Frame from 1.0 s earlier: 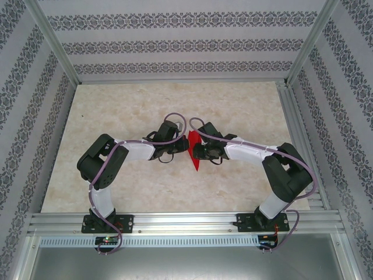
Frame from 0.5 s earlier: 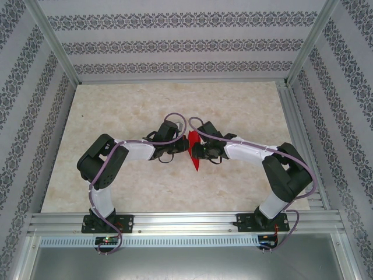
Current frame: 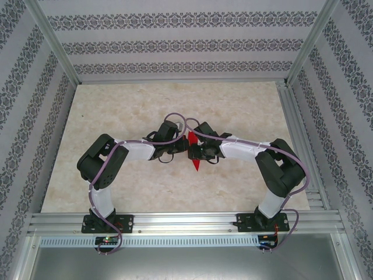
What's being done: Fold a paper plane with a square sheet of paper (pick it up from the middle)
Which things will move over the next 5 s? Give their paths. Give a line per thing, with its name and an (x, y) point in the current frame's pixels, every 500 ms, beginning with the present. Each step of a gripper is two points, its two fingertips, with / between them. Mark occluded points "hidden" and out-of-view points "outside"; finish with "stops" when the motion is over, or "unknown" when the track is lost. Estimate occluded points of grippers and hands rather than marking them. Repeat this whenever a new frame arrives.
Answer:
red paper plane: (194, 148) (194, 148) (193, 149) (193, 150) (192, 150) (192, 150) (191, 151) (192, 144) (194, 132) (194, 126) (194, 128)
robot's left gripper: (188, 145)/(188, 145) (187, 145)/(188, 145) (186, 145)/(187, 145) (183, 149)/(185, 149) (183, 149)/(185, 149) (181, 149)/(185, 148) (158, 141)/(168, 136) (149, 145)/(162, 138) (131, 144)/(149, 135) (127, 146)/(145, 138) (126, 147)/(145, 138)
robot's right gripper: (190, 156)/(197, 156) (188, 156)/(198, 156) (194, 155)/(197, 155) (191, 154)/(195, 154) (192, 156)/(196, 155) (192, 155)/(195, 155) (191, 155)/(195, 155) (191, 154)/(194, 154) (195, 134)/(195, 134) (196, 131)/(197, 131) (194, 133)/(198, 133)

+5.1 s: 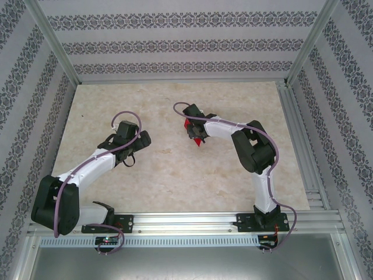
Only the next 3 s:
robot's left gripper: (126, 147)/(145, 138) (125, 147)/(144, 139) (114, 137)/(134, 128) (95, 138)/(116, 130) (107, 131)/(128, 131) (113, 131)/(132, 132) (113, 129)/(133, 130)
robot's right gripper: (194, 133)/(198, 133) (193, 131)/(201, 130) (207, 102)/(229, 104) (259, 119)/(279, 127) (254, 123)/(274, 128) (248, 121)/(268, 124) (249, 120)/(269, 123)

